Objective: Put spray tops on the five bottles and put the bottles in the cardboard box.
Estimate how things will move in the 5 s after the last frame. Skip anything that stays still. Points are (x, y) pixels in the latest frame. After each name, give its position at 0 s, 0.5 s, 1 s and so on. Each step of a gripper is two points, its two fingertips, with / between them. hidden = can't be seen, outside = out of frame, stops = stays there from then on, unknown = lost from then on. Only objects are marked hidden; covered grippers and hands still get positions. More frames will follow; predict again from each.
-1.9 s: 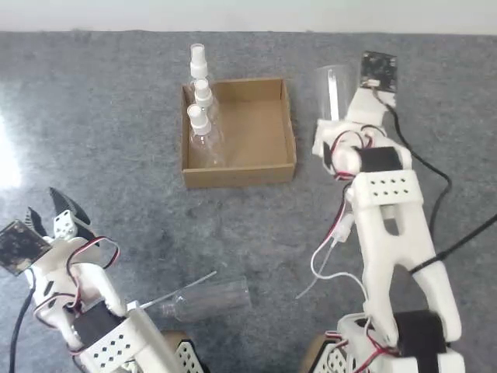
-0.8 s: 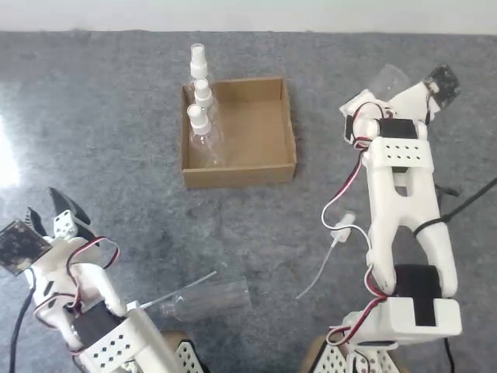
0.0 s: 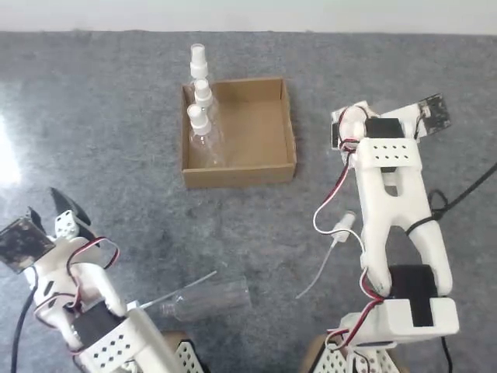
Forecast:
right gripper: (360, 130)/(377, 155) (352, 155)/(367, 181) (350, 172)/(368, 195) (349, 175)/(368, 197) (347, 179)/(365, 204) (343, 180)/(362, 211) (346, 179)/(371, 206) (348, 179)/(381, 200) (346, 186)/(385, 191) (349, 200)/(382, 179) (354, 205)/(376, 178)

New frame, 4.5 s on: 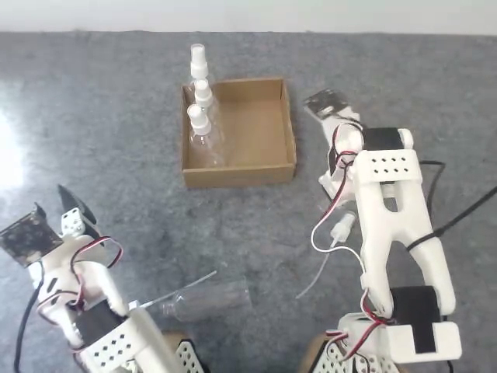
right gripper: (349, 200)/(382, 179) (354, 205)/(376, 178) (359, 209)/(370, 178) (363, 214)/(365, 178) (363, 217)/(365, 181) (364, 217)/(374, 186) (365, 216)/(385, 191) (363, 213)/(389, 193) (361, 213)/(383, 192) (362, 211)/(381, 191) (362, 207)/(382, 190)

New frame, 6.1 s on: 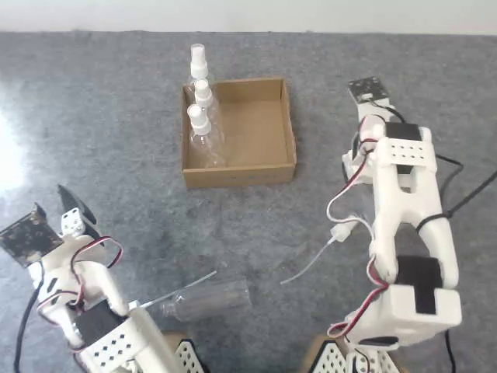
clear plastic bottle: hidden (362, 204) (361, 200) (360, 189) (373, 186) (410, 191) (446, 194) (467, 196) (475, 195) stops
left gripper: (36, 203)/(58, 184) (36, 203)/(58, 184) (36, 203)/(58, 184) (36, 203)/(58, 184) (36, 203)/(59, 184) (36, 202)/(60, 184) (36, 202)/(59, 184) (35, 203)/(57, 184) (34, 193)/(57, 174) (30, 171)/(57, 152) (83, 152)/(114, 143)
right gripper: (361, 196)/(388, 188) (349, 198)/(379, 193) (344, 188)/(377, 185) (340, 166)/(378, 167) (355, 163)/(393, 168) (397, 165)/(431, 179) (439, 162)/(471, 180) (465, 165)/(495, 186) (473, 164)/(495, 188) stops

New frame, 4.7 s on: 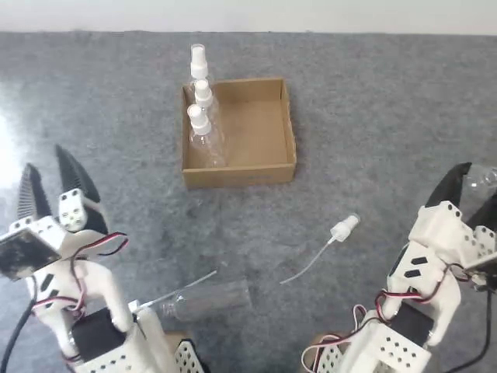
left gripper: (29, 163)/(57, 145) (113, 152)/(146, 147) (196, 150)/(234, 158) (238, 146)/(274, 161) (277, 161)/(309, 181) (314, 192)/(341, 217) (336, 211)/(360, 239) (341, 221)/(365, 250) (339, 226)/(362, 255) (335, 224)/(357, 252) (331, 220)/(353, 248)
right gripper: (471, 162)/(495, 187) (476, 165)/(495, 190) (481, 168)/(495, 194) stops

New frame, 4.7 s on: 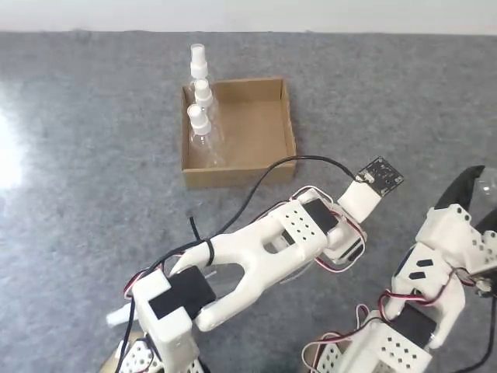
clear plastic bottle: (483, 197) (483, 197) (483, 197) (483, 197) (482, 196) (480, 194) (479, 193) (474, 191) (464, 187) (454, 185) (437, 180)
white spray top with tube: (333, 239) (333, 239) (333, 239) (332, 238) (332, 236) (332, 235) hidden hidden (315, 216) (315, 203) (293, 182)
left gripper: (335, 222)/(356, 250) (328, 218)/(350, 246) (332, 219)/(351, 243) (334, 221)/(350, 240) (336, 222)/(348, 237) (338, 224)/(349, 237) (338, 224)/(349, 236) (333, 218)/(345, 230) (320, 202)/(332, 214) (318, 188)/(332, 200) (291, 169)/(308, 181)
right gripper: (485, 166)/(495, 194) (485, 166)/(495, 194) (485, 166)/(495, 194) (485, 166)/(495, 194) (483, 165)/(495, 193) (479, 163)/(495, 189) (478, 163)/(495, 189) (473, 161)/(495, 185) (461, 156)/(492, 176) (448, 154)/(479, 173) (428, 150)/(461, 166)

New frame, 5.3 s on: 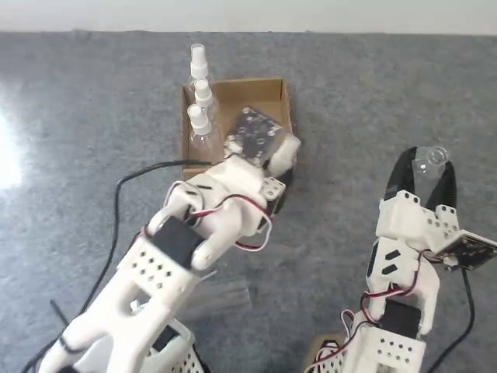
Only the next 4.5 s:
clear plastic bottle: (426, 176) (407, 173) (370, 171) (332, 177) (301, 191) (271, 205) (258, 215) (250, 224) (242, 232) (239, 235)
white spray top with tube: (276, 169) (238, 154) (201, 148) (175, 149) (162, 152) (148, 155) (140, 154) (133, 153) (126, 152) (132, 152)
left gripper: (271, 158)/(290, 168) (228, 146)/(254, 150) (189, 142)/(217, 141) (163, 142)/(192, 139) (148, 145)/(178, 141) (133, 149)/(164, 143) (124, 149)/(156, 142) (117, 150)/(149, 140) (109, 150)/(142, 138) (115, 152)/(148, 139)
right gripper: (415, 147)/(450, 162) (393, 145)/(428, 156) (352, 147)/(388, 151) (308, 158)/(345, 153) (275, 177)/(309, 163) (242, 195)/(273, 173) (228, 207)/(258, 182) (220, 217)/(247, 192) (211, 227)/(237, 201) (209, 230)/(234, 204)

